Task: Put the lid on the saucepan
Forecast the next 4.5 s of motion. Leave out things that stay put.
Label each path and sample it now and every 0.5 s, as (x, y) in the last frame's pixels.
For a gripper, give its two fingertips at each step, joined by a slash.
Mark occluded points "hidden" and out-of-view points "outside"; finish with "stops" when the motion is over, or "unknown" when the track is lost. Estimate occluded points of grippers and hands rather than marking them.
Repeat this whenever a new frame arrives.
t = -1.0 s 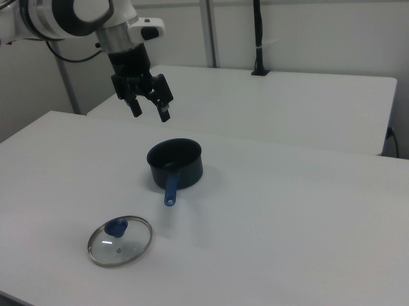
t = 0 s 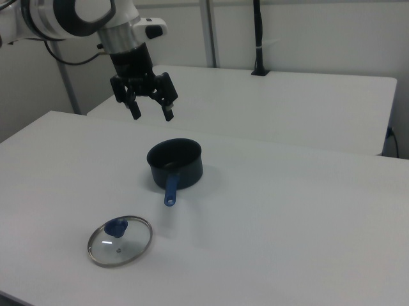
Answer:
glass lid with blue knob: (120, 240) (120, 240) (120, 240) (119, 235) (119, 231) (123, 186) (154, 139) (174, 137) (172, 147) (172, 150)
black robot gripper: (137, 118)/(169, 119) (117, 167)/(149, 170) (99, 214)/(130, 218) (101, 216)/(128, 220) (102, 218)/(125, 222) (108, 177)/(127, 182) (142, 132)/(155, 138) (165, 128)/(173, 136) (164, 134)/(172, 144) (155, 117)/(163, 128)

